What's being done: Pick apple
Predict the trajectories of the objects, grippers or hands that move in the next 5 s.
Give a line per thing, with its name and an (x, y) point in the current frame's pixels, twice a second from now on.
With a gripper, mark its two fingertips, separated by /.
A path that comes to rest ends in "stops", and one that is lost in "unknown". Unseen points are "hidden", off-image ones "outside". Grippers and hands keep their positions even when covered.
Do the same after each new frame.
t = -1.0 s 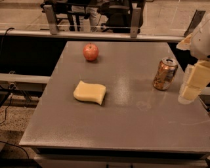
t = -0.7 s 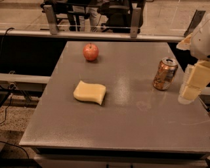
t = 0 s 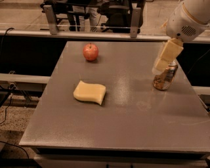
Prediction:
red apple: (91, 52) (91, 52) (91, 52) (91, 52) (91, 52) (91, 52) (91, 52) (90, 52) (89, 53) (91, 49) (91, 41)
robot gripper: (156, 72)/(161, 28) (140, 62)/(145, 26) (124, 57)/(132, 27) (111, 56)/(122, 28) (99, 56)/(110, 31) (91, 58)/(100, 36) (85, 61)/(95, 39) (83, 62)/(91, 43) (86, 59)/(91, 49) (88, 56)/(92, 45) (89, 48)/(93, 37)

